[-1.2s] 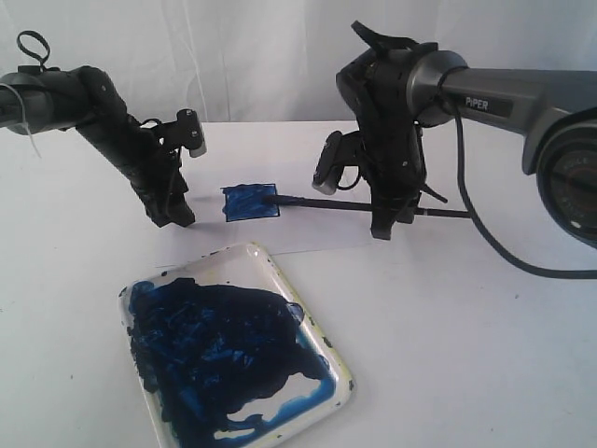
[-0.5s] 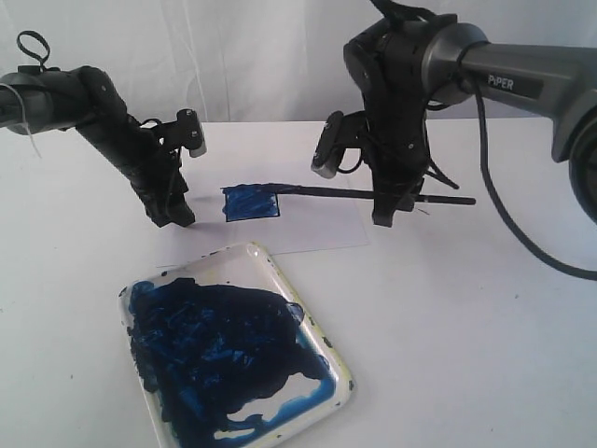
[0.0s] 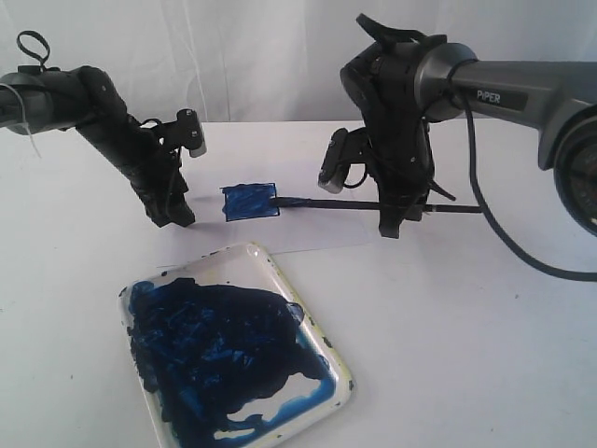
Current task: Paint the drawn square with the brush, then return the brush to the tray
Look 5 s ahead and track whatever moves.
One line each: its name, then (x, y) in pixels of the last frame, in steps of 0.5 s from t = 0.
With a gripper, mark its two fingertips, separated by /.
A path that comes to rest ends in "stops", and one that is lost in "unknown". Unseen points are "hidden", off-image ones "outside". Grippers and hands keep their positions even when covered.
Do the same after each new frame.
black paintbrush: (377, 205) (373, 205) (369, 202) (360, 188) (342, 207) (361, 287) (342, 306) (313, 311) (309, 315) (305, 319) (302, 322)
robot's left gripper: (178, 191)/(187, 224) (178, 191)/(187, 224) (178, 191)/(187, 224) (178, 191)/(187, 224) (177, 184)/(186, 217) (171, 171)/(182, 208) (133, 163)/(151, 194) (127, 166)/(146, 196) (126, 166)/(147, 196) (121, 170)/(138, 184) (81, 179)/(84, 180)
robot's right gripper: (415, 215)/(417, 207) (401, 203)/(404, 195) (405, 215)/(408, 207) (396, 201)/(399, 193) (387, 222)/(389, 215) (411, 301)/(412, 293) (387, 333)/(386, 324) (372, 318)/(371, 308) (364, 326)/(362, 306) (350, 291)/(355, 276) (419, 233)/(421, 233)

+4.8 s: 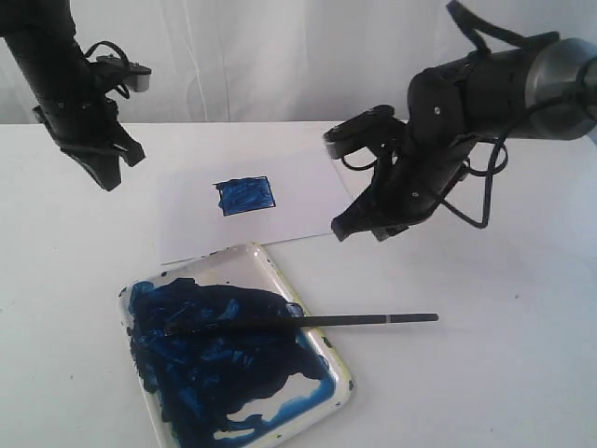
robot's left gripper: (107, 181)/(109, 182) (5, 217)/(8, 217) outside outside outside outside outside outside outside stops
robot's right gripper: (378, 233)/(387, 229) (489, 235)/(489, 235) (550, 249)/(550, 249) (594, 218)/(595, 218) outside outside outside outside stops

